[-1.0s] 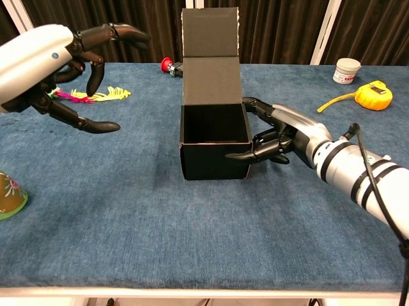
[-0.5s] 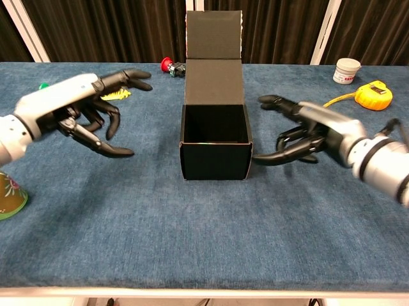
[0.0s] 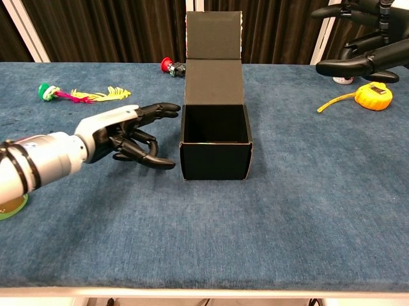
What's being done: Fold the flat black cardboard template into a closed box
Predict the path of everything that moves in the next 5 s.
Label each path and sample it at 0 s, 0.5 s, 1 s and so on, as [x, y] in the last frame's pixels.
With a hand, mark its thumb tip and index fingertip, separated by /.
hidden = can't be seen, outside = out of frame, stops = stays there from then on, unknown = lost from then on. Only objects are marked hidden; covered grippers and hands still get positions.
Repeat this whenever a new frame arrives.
black cardboard box: [215, 108] [222, 109] [224, 105] [224, 91] [222, 102] [211, 127] [193, 136] [196, 136] [192, 134] [189, 131] [189, 128]
left robot hand: [175, 165]/[180, 108] [196, 164]/[195, 111] [208, 158]/[203, 109] [208, 148]/[202, 95] [203, 153]/[200, 97] [193, 160]/[190, 106] [173, 163]/[171, 103] [160, 164]/[166, 102] [110, 139]/[123, 66] [68, 118]/[88, 34] [58, 109]/[77, 20]
right robot hand: [316, 67]/[311, 14] [321, 76]/[323, 14] [324, 89]/[331, 29] [298, 81]/[301, 42] [197, 35]/[210, 21] [190, 86]/[192, 45] [203, 116]/[194, 59] [206, 119]/[193, 57] [202, 128]/[189, 86] [199, 136]/[188, 111] [200, 126]/[193, 108]

